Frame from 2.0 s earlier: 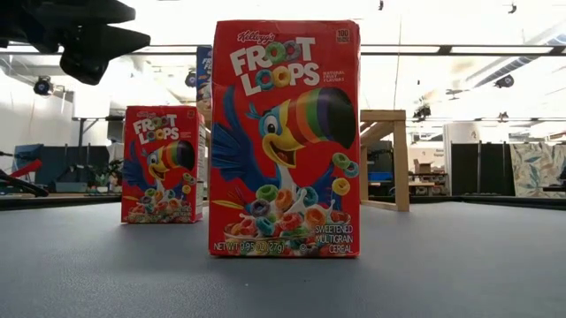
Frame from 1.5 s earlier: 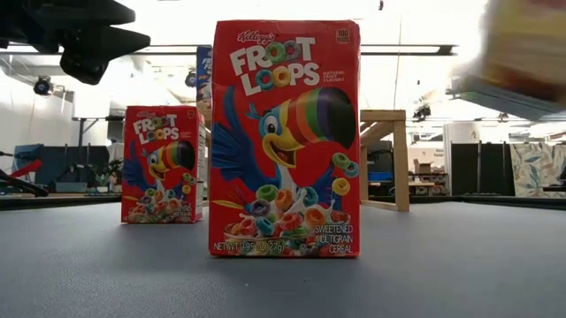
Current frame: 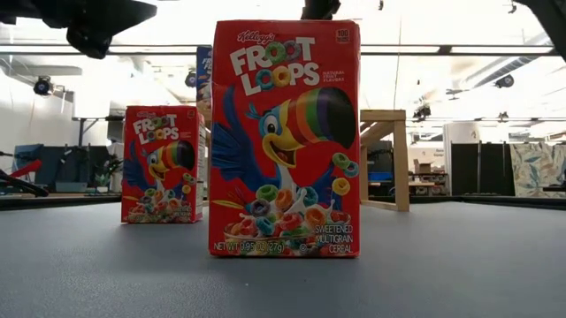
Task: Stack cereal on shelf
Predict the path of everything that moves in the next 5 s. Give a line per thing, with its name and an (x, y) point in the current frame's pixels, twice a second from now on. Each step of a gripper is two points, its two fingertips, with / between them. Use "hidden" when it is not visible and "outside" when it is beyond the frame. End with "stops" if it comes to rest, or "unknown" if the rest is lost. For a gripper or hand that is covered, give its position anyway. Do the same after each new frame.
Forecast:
robot's right gripper: (302, 44)/(301, 49) (298, 55)/(297, 60) (297, 63)/(296, 68) (299, 63)/(297, 68) (302, 62)/(301, 65) (308, 60)/(307, 64) (303, 56)/(302, 61) (300, 56)/(300, 61) (297, 60)/(297, 65) (297, 66)/(298, 71) (297, 64)/(297, 71)

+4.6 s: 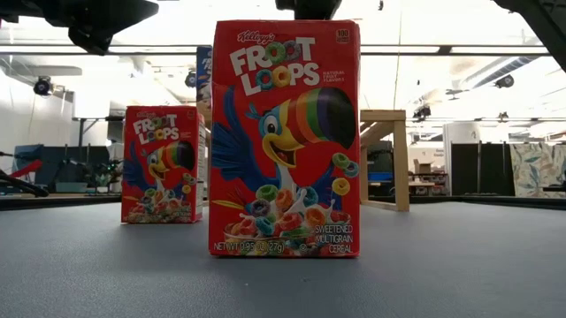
robot's left gripper: (157, 9)/outside (157, 10)/outside (157, 11)/outside (156, 21)/(147, 1) (158, 33)/(148, 14) (163, 42)/(155, 23) (170, 48)/(164, 32) (169, 49)/(162, 32) (170, 58)/(164, 40) (150, 63)/(134, 41) (141, 80)/(123, 58)
robot's right gripper: (297, 65)/(297, 70) (297, 62)/(297, 69) (305, 29)/(305, 40) outside outside outside/(327, 14) (318, 20)/(314, 35) (312, 12)/(308, 29) (314, 8)/(307, 25) (313, 0)/(306, 22) (314, 11)/(307, 30)

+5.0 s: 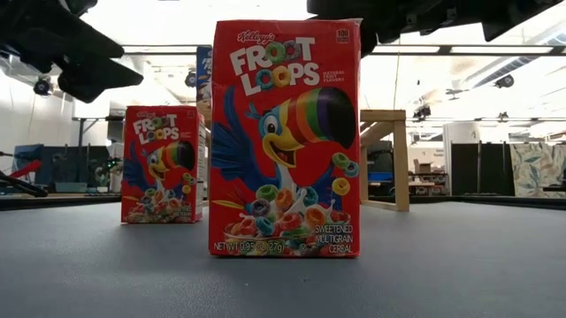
red Froot Loops cereal box: (163, 164) (163, 164) (163, 164) (163, 164) (163, 164) (164, 164) (168, 133) (171, 96) (183, 72) (197, 49) (206, 34)
robot's left gripper: (141, 80)/(123, 58) (135, 122)/(119, 106) (139, 150)/(128, 142) (146, 154)/(132, 141) (152, 156)/(140, 147) (156, 168)/(148, 164) (163, 147)/(156, 140) (168, 111)/(160, 99) (176, 78)/(169, 63) (190, 61)/(184, 46) (199, 41)/(194, 25)
robot's right gripper: (314, 11)/(307, 30) (310, 17)/(304, 32) (284, 26)/(279, 41) (283, 25)/(279, 41) (279, 38)/(277, 54) (280, 39)/(277, 55) (279, 39)/(277, 56) (279, 35)/(277, 53) (278, 41)/(279, 57) (277, 34)/(278, 63) (249, 22)/(252, 58)

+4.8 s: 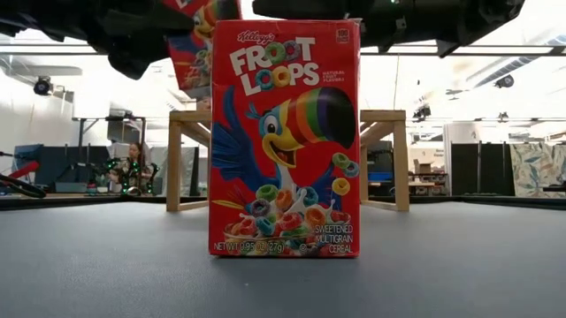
red Froot Loops cereal box: (205, 36) (207, 31) (205, 34) (205, 34) (233, 19) (312, 10) (351, 20) (352, 52) (353, 78) (346, 89) (344, 89)
robot's left gripper: (197, 46)/(191, 31) (199, 41)/(193, 25) (197, 44)/(190, 28) (196, 45)/(190, 29) (196, 46)/(186, 22) (161, 25)/outside (143, 41)/(122, 13) (139, 44)/(115, 16) stops
robot's right gripper: (267, 13)/(268, 51) (227, 35)/(234, 64) (232, 50)/(236, 67) (233, 49)/(235, 64) (248, 29)/(247, 45) (324, 3)/(319, 18) (355, 28)/(354, 37) (356, 60)/(356, 67) (362, 96)/(361, 101) (355, 109)/(352, 114) (353, 110)/(350, 116)

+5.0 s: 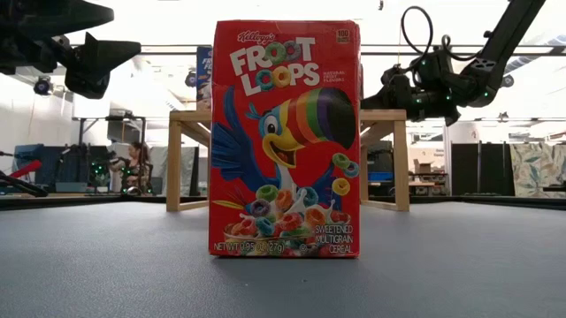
red Froot Loops cereal box: (285, 139) (285, 139) (285, 139) (285, 139) (285, 139) (285, 139) (285, 139) (285, 139) (285, 139) (285, 140) (287, 106)
robot's left gripper: (138, 47)/(115, 20) (138, 48)/(115, 21) (138, 49)/(115, 21) (138, 49)/(115, 21) (138, 50)/(115, 21) (139, 54)/(116, 25) (140, 63)/(117, 35) stops
robot's right gripper: (353, 110)/(350, 116) (361, 109)/(359, 116) (380, 81)/(377, 89) (391, 54)/(380, 67) outside/(387, 22) (377, 10)/(350, 42) outside/(327, 40) outside/(324, 55) (347, 51)/(316, 112) (339, 86)/(318, 124) (320, 63)/(307, 88)

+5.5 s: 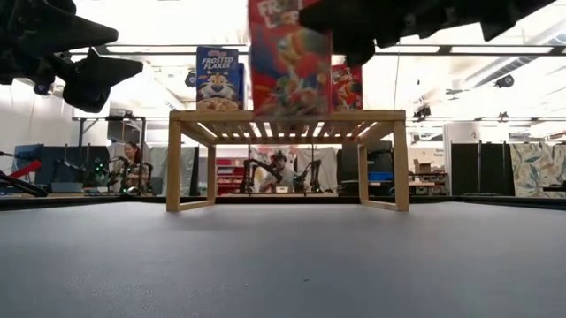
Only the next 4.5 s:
red Froot Loops cereal box: (290, 49) (332, 49) (365, 53) (358, 75) (354, 78) (364, 78) (374, 79) (382, 77) (378, 72) (367, 74)
robot's right gripper: (309, 21)/(304, 36) (366, 23)/(365, 31) (373, 35)/(371, 40) (366, 60)/(364, 65) (363, 64)/(360, 69) (364, 60)/(361, 68) (379, 47)/(378, 55) (373, 67)/(372, 73) (371, 48)/(369, 53) (357, 62)/(355, 67)

